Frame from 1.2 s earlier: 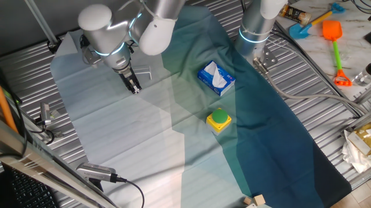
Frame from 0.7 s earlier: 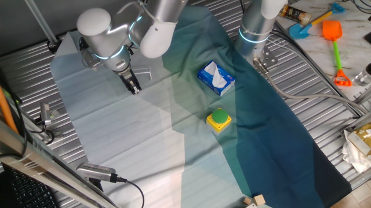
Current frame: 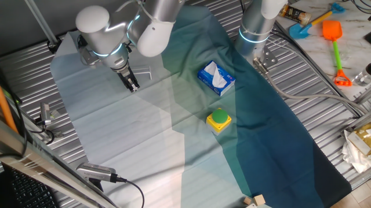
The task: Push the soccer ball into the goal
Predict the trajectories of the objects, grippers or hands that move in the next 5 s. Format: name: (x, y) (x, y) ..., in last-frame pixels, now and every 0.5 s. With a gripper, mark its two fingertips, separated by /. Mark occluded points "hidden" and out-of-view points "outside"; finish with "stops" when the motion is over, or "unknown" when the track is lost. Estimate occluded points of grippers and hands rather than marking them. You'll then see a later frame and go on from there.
gripper: (135, 91)/(135, 91) (135, 88)/(135, 88) (132, 92)/(132, 92) (132, 91)/(132, 91) (131, 89)/(131, 89) (129, 90)/(129, 90) (132, 87)/(132, 87) (131, 89)/(131, 89) (134, 88)/(134, 88) (144, 82)/(144, 82) (150, 78)/(150, 78)

